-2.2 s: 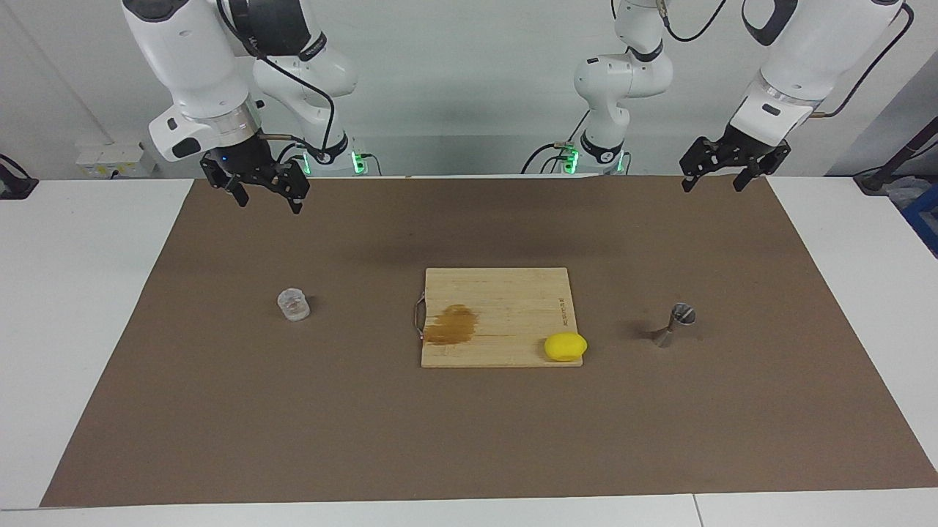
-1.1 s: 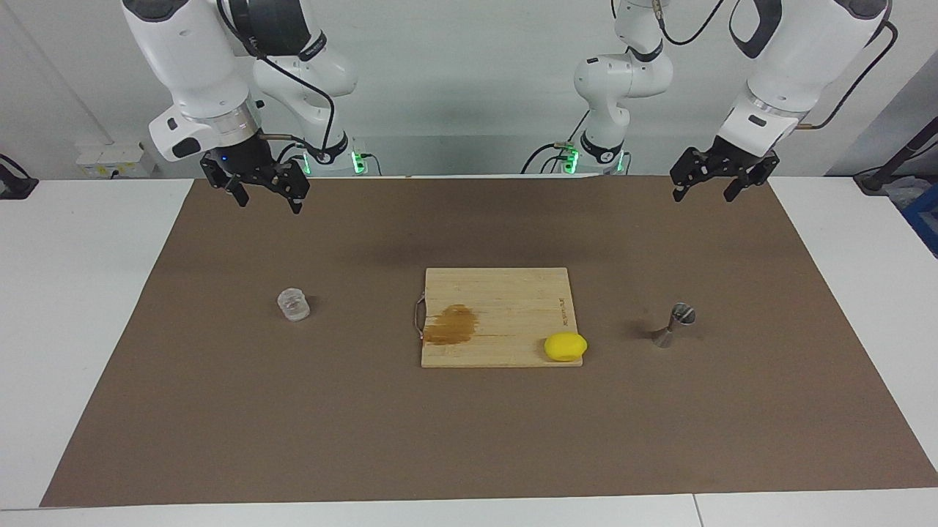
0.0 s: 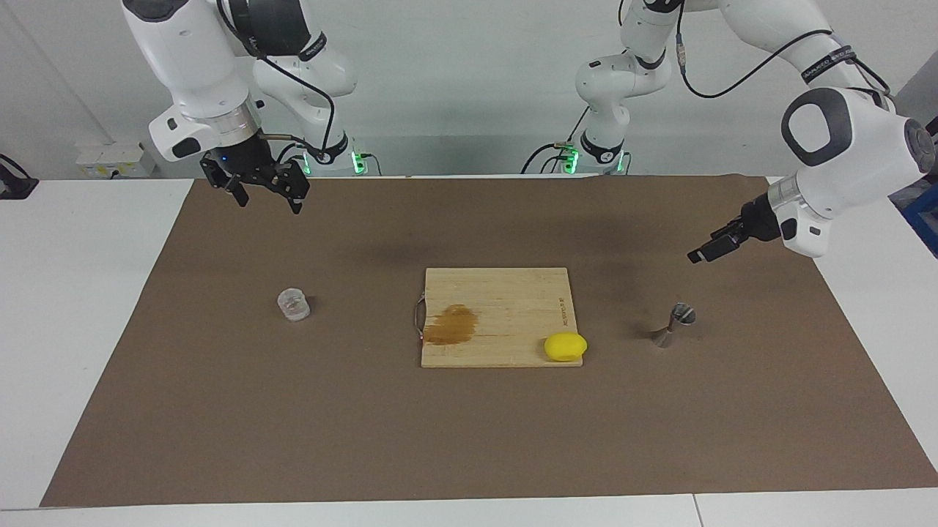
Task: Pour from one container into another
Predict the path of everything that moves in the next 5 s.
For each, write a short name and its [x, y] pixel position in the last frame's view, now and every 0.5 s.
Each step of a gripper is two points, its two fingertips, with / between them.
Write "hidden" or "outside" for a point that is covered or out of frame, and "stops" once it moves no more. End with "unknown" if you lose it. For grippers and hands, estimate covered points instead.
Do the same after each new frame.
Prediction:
metal jigger: [674, 325] [674, 325] [674, 325] [674, 325] [674, 325] [674, 325] [674, 325] [674, 325] [673, 325] [663, 323] [628, 310]
robot's left gripper: [693, 259]/[714, 240] [714, 289]/[707, 255] [724, 312]/[700, 276] [710, 319]/[683, 284] [702, 326]/[674, 291] [697, 327]/[670, 292] [699, 332]/[670, 298] [697, 333]/[669, 301] [686, 329]/[670, 310] [680, 327]/[664, 308] [638, 317]/[625, 296]

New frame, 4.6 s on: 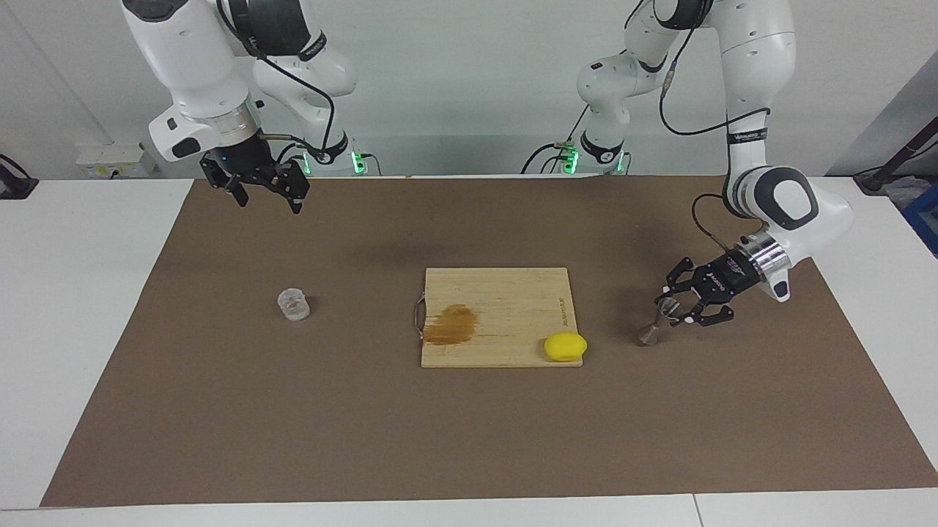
metal jigger: [660, 322] [618, 306] [561, 299] [502, 302] [474, 312] [466, 319] stops
robot's left gripper: [673, 325]/[658, 306] [626, 311]/[615, 291] [577, 298]/[566, 276] [504, 303]/[492, 283] [468, 316]/[456, 297] [467, 323]/[455, 304] [462, 323]/[451, 304] [471, 327]/[451, 294] [461, 311]/[444, 274] [495, 294]/[490, 255] [550, 285]/[560, 254]
robot's right gripper: [246, 202]/[296, 209] [235, 203]/[283, 211] [224, 201]/[258, 223] [227, 217]/[230, 251] [237, 265]/[229, 301] [254, 286]/[247, 321] [282, 290]/[275, 324] [297, 291]/[289, 325] [303, 292]/[294, 326] [305, 293]/[298, 325] [301, 301]/[295, 320]

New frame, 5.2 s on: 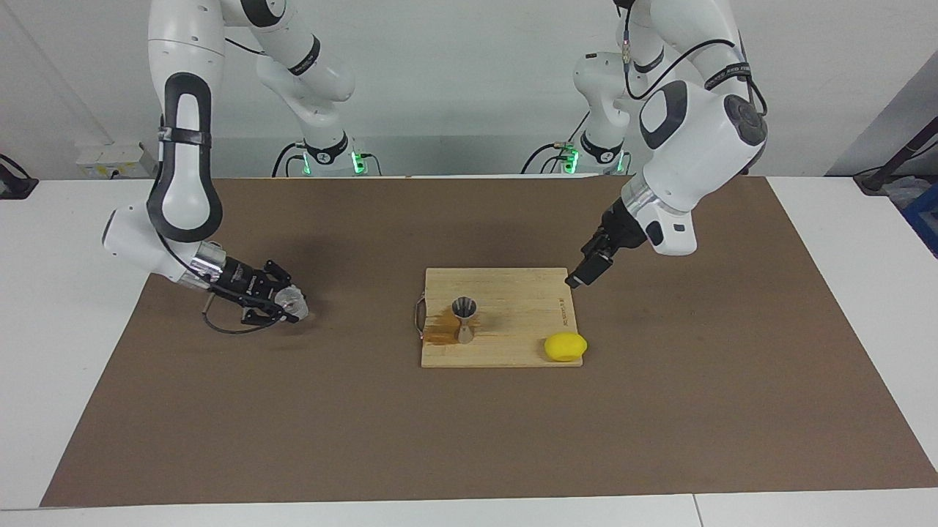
small clear glass: [292, 303] [326, 305] [374, 305] [416, 305] [435, 303] [439, 304] stops
robot's left gripper: [571, 283]/[584, 255] [647, 277]/[671, 257] [699, 263]/[738, 252] [683, 210]/[732, 209] [685, 194]/[735, 193] [688, 180]/[737, 180] stops
robot's right gripper: [304, 301]/[298, 320] [339, 302]/[334, 323] [383, 301]/[377, 323] [423, 302]/[418, 323] [436, 302]/[433, 323] [441, 302]/[441, 322] [433, 305]/[435, 324] [434, 306]/[438, 325] stops

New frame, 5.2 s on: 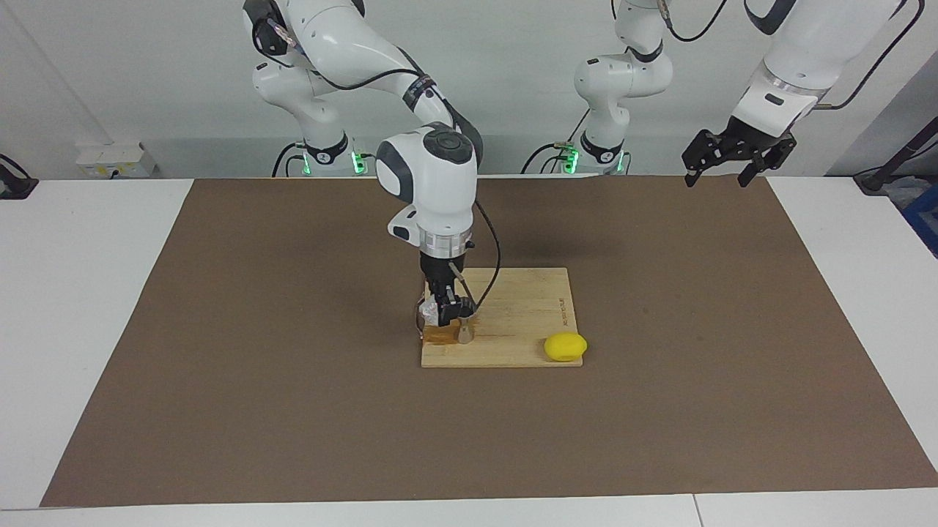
small clear glass: [438, 310] [443, 306] [443, 306] [443, 306] [445, 306] [445, 306] [436, 308] [415, 311] [375, 312] [334, 314] [306, 311]
robot's right gripper: [436, 306]/[443, 324] [441, 304]/[448, 322] [440, 305]/[448, 322] [440, 305]/[449, 323] [443, 304]/[451, 322] [445, 303]/[451, 322] [440, 306]/[443, 325] [421, 313]/[419, 335] [372, 319]/[368, 341] [339, 312]/[335, 333] [317, 306]/[314, 327]

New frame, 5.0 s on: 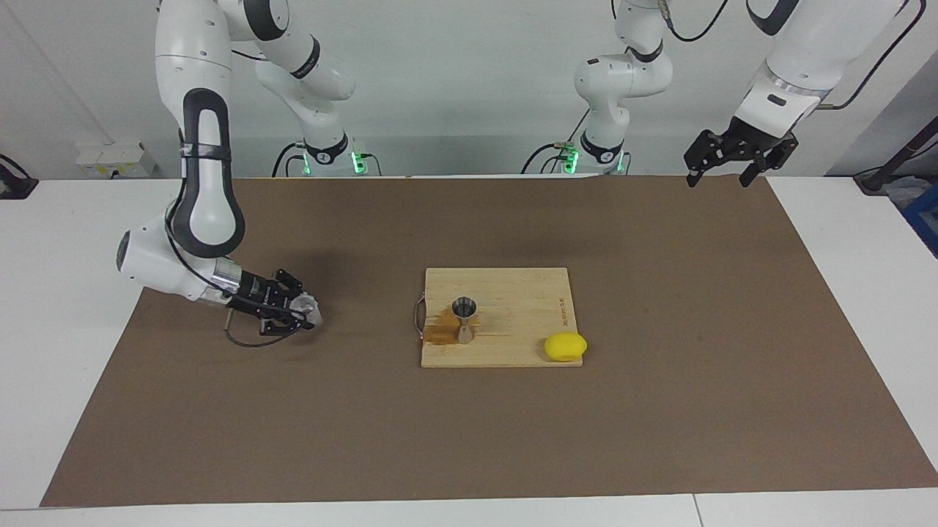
robot's right gripper: [316, 306]/[313, 326] [309, 304]/[307, 323] [305, 293]/[300, 327] [275, 286]/[272, 320] [280, 273]/[300, 300] [305, 270]/[341, 285] [279, 235]/[323, 241] [249, 205]/[299, 211] stops

